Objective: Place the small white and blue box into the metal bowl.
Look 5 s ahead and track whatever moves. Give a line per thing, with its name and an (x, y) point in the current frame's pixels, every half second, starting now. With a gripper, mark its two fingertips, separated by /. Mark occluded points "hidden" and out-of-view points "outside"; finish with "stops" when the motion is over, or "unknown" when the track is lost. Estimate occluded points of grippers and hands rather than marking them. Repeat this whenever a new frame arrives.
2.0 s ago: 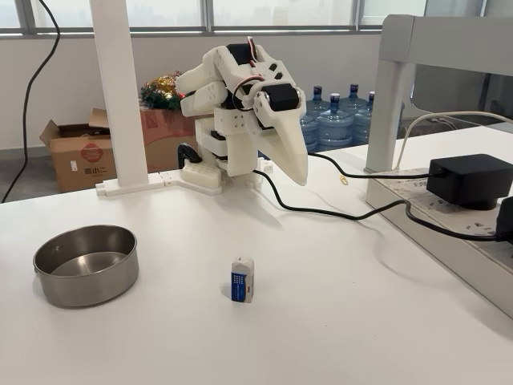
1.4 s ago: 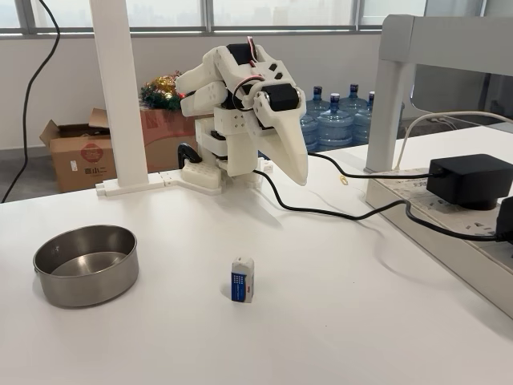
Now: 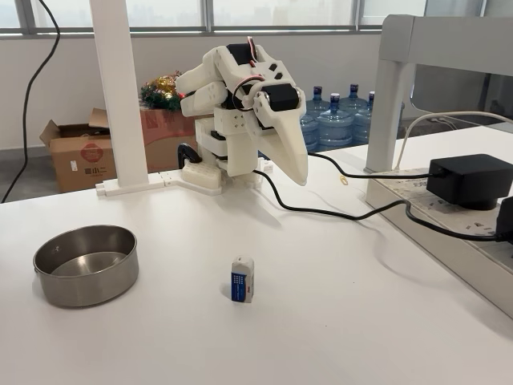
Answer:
gripper: (305, 186)/(305, 186) (304, 187)/(304, 186) (311, 198)/(311, 198) (287, 201)/(286, 201) (266, 227)/(264, 227) (241, 230)/(240, 230) (242, 233)/(213, 233) (254, 259)/(212, 261) (268, 267)/(222, 271) (270, 282)/(224, 286) (261, 290)/(213, 293)

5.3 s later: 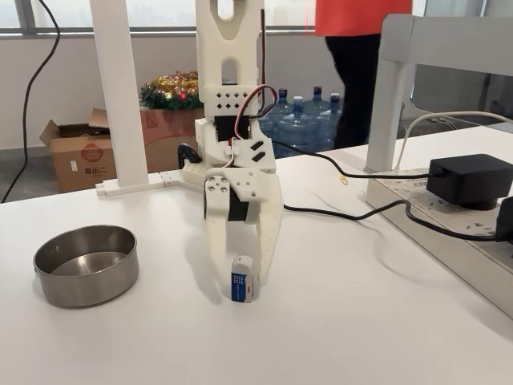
small white and blue box: (242, 280) (246, 268) (231, 250) (190, 210) (140, 187) (109, 195) (99, 232) (97, 264) (96, 269) stops
gripper: (263, 290)/(234, 292) (254, 288)/(250, 288) (252, 289)/(249, 289) (188, 215)/(184, 215) (105, 182)/(102, 181) (75, 194)/(72, 194) (57, 215)/(54, 214) (62, 216)/(49, 213) (194, 176)/(193, 176) (309, 180)/(308, 181) (350, 141)/(349, 140)

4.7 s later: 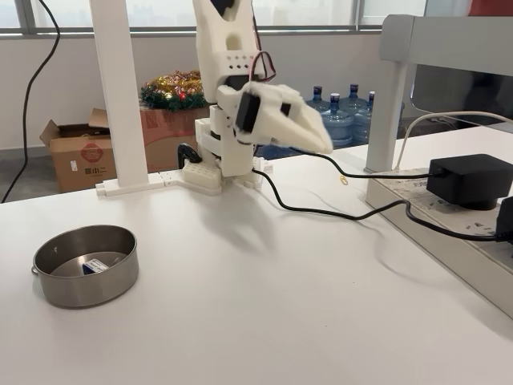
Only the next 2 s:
gripper: (329, 160)/(328, 160) (340, 146)/(340, 145) (312, 182)/(312, 181) (307, 186)/(307, 185) (307, 186)/(307, 185)

